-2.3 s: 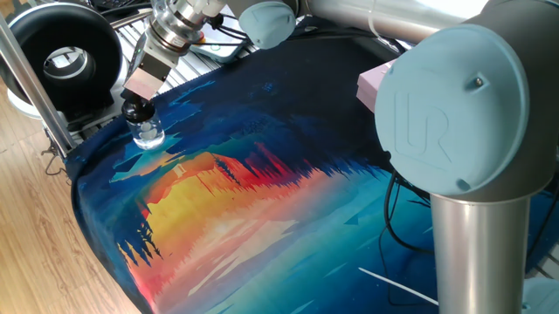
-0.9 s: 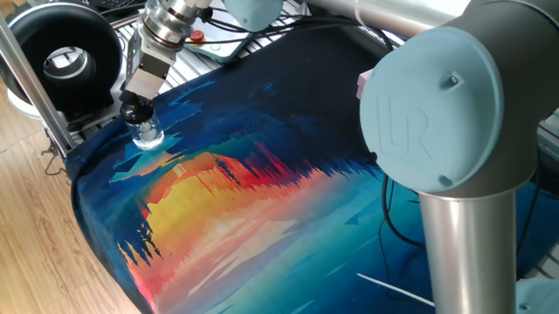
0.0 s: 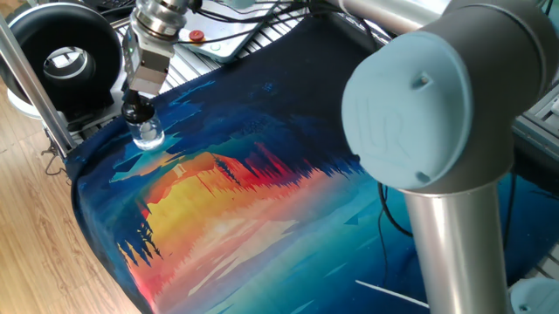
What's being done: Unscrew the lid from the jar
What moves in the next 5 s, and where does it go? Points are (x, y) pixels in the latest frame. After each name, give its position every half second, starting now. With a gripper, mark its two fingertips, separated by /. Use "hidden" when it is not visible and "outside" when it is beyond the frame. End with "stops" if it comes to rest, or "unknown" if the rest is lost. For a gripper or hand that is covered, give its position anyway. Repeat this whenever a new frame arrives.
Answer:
gripper: (128, 99)/(127, 93) (132, 100)/(130, 93) (137, 102)/(129, 90) (137, 102)/(128, 91) (132, 97)/(122, 86) (137, 94)/(128, 82) (152, 93)/(145, 82) (162, 91)/(160, 79) (158, 93)/(162, 80) (146, 93)/(156, 81) (136, 100)/(149, 88)

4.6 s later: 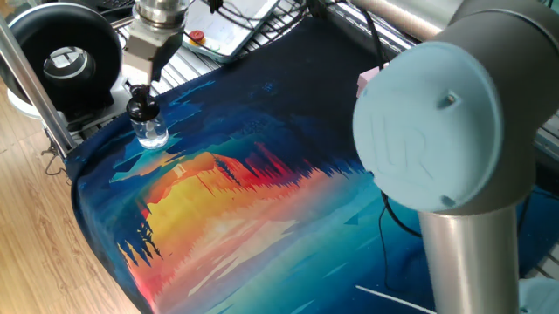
gripper: (143, 93)/(154, 81) (135, 101)/(148, 89) (131, 101)/(144, 88) (129, 95)/(135, 89) (132, 96)/(138, 89) (135, 97)/(141, 90) (135, 97)/(141, 90) (134, 99)/(139, 91) (130, 98)/(132, 90) (132, 98)/(133, 91) (136, 95)/(135, 88)

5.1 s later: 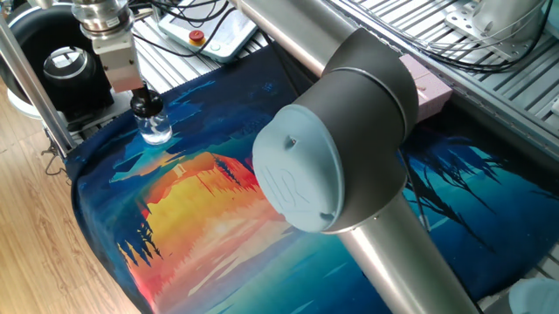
small glass jar with black dropper lid: (151, 116) (157, 116) (157, 117) (159, 118) (158, 120) (158, 124) (159, 126) stops
gripper: (137, 95)/(136, 87) (143, 96)/(141, 89) (144, 96)/(141, 89) (144, 95)/(142, 89) (144, 99)/(141, 92) (144, 102)/(141, 95) (144, 104)/(142, 97) (145, 108)/(143, 100) (145, 112)/(141, 97) (147, 109)/(145, 94) (152, 108)/(152, 92)

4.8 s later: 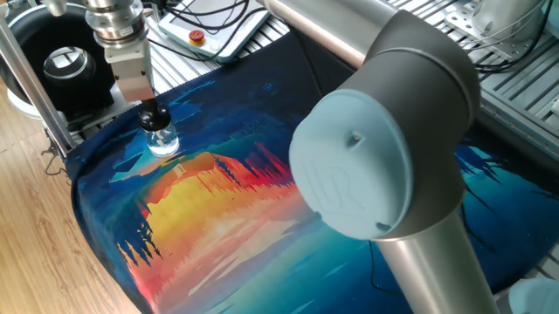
gripper: (150, 107)/(149, 91) (153, 109)/(155, 94) (151, 111)/(155, 95) (149, 112)/(153, 97) (149, 112)/(153, 97) (147, 112)/(152, 97) (148, 107)/(151, 100) stops

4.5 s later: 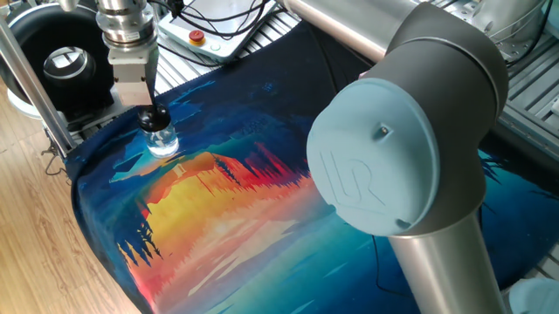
gripper: (149, 106)/(150, 104) (150, 105)/(150, 102) (148, 107)/(147, 99) (147, 103)/(144, 96) (143, 108)/(136, 95) (144, 110)/(138, 96) (140, 111)/(136, 96) (139, 112)/(138, 96) (143, 113)/(144, 97) (138, 111)/(141, 96) (137, 108)/(141, 92)

